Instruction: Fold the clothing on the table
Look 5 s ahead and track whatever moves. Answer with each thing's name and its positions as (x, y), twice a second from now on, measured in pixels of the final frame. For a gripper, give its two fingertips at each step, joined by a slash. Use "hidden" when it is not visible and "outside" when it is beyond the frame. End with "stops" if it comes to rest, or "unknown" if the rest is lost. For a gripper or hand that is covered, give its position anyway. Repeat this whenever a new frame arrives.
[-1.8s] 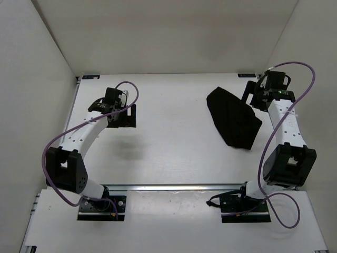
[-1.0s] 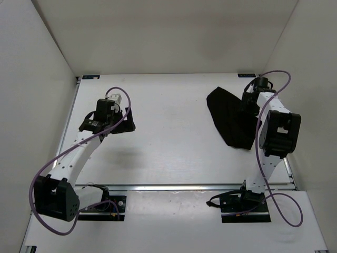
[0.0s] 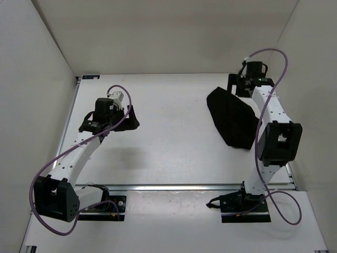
black garment: (234, 119) (227, 115) (186, 90) (179, 174) (179, 179) (179, 179) (188, 135) (187, 123) (180, 132) stops
robot's left gripper: (123, 124)/(139, 122) (120, 128)/(137, 126) (121, 125)/(138, 124) (121, 126)/(138, 125) (128, 140)/(144, 140) (127, 140)/(142, 140) (127, 139)/(142, 138) (126, 129)/(142, 129) (131, 133)/(146, 132) (150, 141)/(163, 142) (165, 147)/(178, 150)
robot's right gripper: (227, 95)/(245, 96) (223, 113)/(223, 113) (186, 81)/(186, 81) (194, 139)/(206, 140) (190, 145)/(203, 142) (197, 165)/(204, 163) (193, 124)/(193, 124) (192, 92)/(192, 92) (173, 145)/(180, 142) (194, 136)/(206, 135) (196, 142)/(203, 142)

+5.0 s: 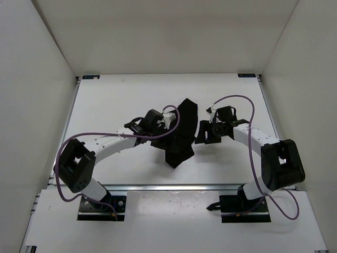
black garment: (180, 132) (180, 132) (177, 131) (165, 135) (165, 135) (165, 135) (163, 136) (162, 137) (167, 121) (169, 115) (174, 118)
robot's left gripper: (166, 147)/(179, 150) (165, 154)/(174, 156) (160, 151)/(160, 151) (142, 157)/(142, 157) (143, 155)/(143, 155) (142, 152)/(142, 152) (142, 152)/(142, 152) (140, 151)/(140, 151) (134, 138)/(142, 135) (147, 144)/(156, 135) (159, 146)/(163, 134)
robot's right gripper: (196, 143)/(203, 143) (196, 144)/(203, 144) (195, 144)/(202, 144) (189, 139)/(198, 139) (180, 145)/(187, 144) (174, 144)/(181, 143) (172, 147)/(176, 146) (174, 145)/(174, 145) (178, 87)/(178, 87) (168, 95)/(168, 95) (174, 93)/(174, 93)

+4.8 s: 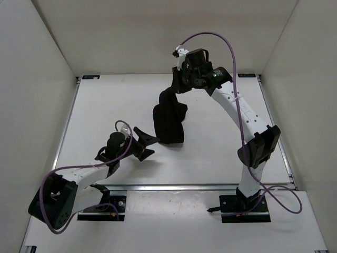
black garment: (170, 118) (179, 120) (188, 122) (196, 81) (183, 122) (179, 112) (185, 109) (189, 136) (190, 141) stops
robot's left gripper: (154, 150)/(159, 138) (166, 148)/(171, 135) (168, 138)/(175, 128) (133, 120)/(141, 109) (134, 123)/(144, 113) (131, 128)/(141, 118) (118, 127)/(129, 116) (127, 132)/(139, 121) (134, 120)/(147, 112) (149, 110)/(163, 105) (158, 114)/(169, 109)
robot's right gripper: (171, 91)/(171, 91) (182, 95)/(182, 95) (211, 103)/(211, 103) (187, 47)/(187, 47) (213, 133)/(213, 133) (175, 76)/(175, 76) (223, 105)/(223, 105) (217, 159)/(217, 159) (215, 158)/(229, 162) (215, 112)/(225, 115) (207, 101)/(218, 103)

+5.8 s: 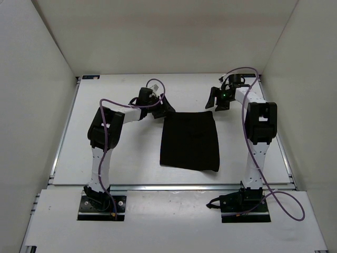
black garment: (190, 141) (190, 141) (190, 141) (191, 139) (187, 109) (174, 88) (169, 153) (170, 156) (170, 158) (167, 154) (167, 154)
robot's left gripper: (166, 116)/(175, 112) (165, 116)/(174, 111) (164, 117)/(173, 113) (169, 118)/(169, 118) (160, 71)/(160, 71) (154, 101)/(154, 101) (143, 136)/(143, 136) (145, 136)/(145, 136) (146, 140)/(146, 140) (138, 135)/(149, 135) (135, 130)/(144, 130)
robot's right gripper: (206, 109)/(214, 110) (206, 109)/(213, 110) (207, 114)/(212, 116) (208, 116)/(208, 116) (211, 70)/(211, 70) (207, 107)/(207, 107) (197, 139)/(197, 139) (198, 142)/(198, 142) (201, 149)/(201, 149) (198, 141)/(206, 141) (193, 157)/(203, 157)

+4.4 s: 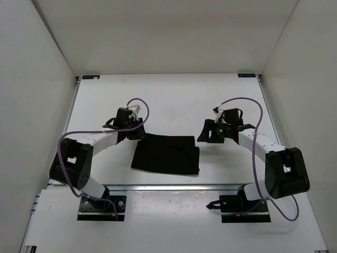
black garment: (167, 154) (167, 154) (168, 154) (168, 153) (177, 143) (183, 136) (181, 138) (178, 138) (175, 138) (178, 141) (182, 143)
robot's left gripper: (141, 136)/(147, 136) (135, 126)/(145, 125) (134, 146)/(141, 146) (136, 150)/(140, 150) (150, 146)/(151, 146) (168, 139)/(168, 139) (168, 138)/(169, 138) (167, 138)/(167, 138) (162, 134)/(162, 134) (167, 141)/(167, 140) (170, 140)/(171, 140)
robot's right gripper: (198, 140)/(206, 141) (193, 154)/(203, 153) (194, 160)/(203, 160) (192, 158)/(194, 158) (200, 143)/(200, 143) (183, 125)/(183, 125) (171, 138)/(176, 137) (190, 121)/(194, 121) (187, 137)/(188, 137) (182, 135)/(183, 135) (180, 149)/(181, 149)

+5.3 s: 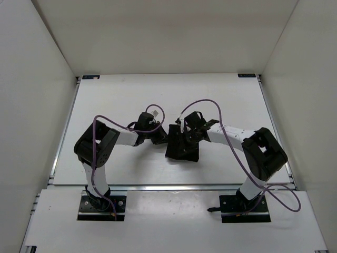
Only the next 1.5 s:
robot's left gripper: (171, 141)/(171, 140) (157, 131)/(163, 128) (168, 136)/(168, 136) (162, 145)/(165, 144)
robot's right gripper: (177, 156)/(178, 156) (185, 132)/(185, 132) (173, 136)/(173, 136) (170, 121)/(177, 121)

